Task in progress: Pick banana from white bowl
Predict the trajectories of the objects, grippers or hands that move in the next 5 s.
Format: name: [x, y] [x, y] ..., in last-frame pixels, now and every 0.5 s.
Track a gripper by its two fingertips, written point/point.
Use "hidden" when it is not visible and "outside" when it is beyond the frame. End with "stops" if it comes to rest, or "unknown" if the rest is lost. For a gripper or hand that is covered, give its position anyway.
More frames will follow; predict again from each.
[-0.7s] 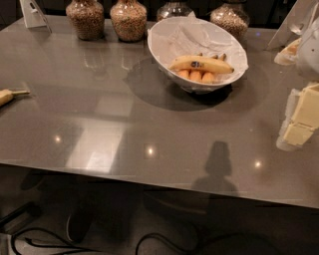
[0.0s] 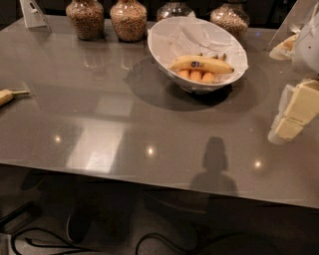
yellow banana with sticker: [201, 64] [201, 64] [201, 64] [201, 64] [201, 64] [201, 64] [201, 64] [201, 64] [201, 64] [202, 62] [204, 56]
robot gripper: [274, 140]/[272, 55] [242, 113]/[247, 34] [223, 95]/[232, 25] [215, 85]/[224, 21] [213, 79]/[225, 19] [209, 68]/[219, 31] [205, 68]/[215, 40] [202, 73]/[211, 47] [200, 74]/[207, 54] [203, 69]/[207, 55] [206, 63]/[210, 49]

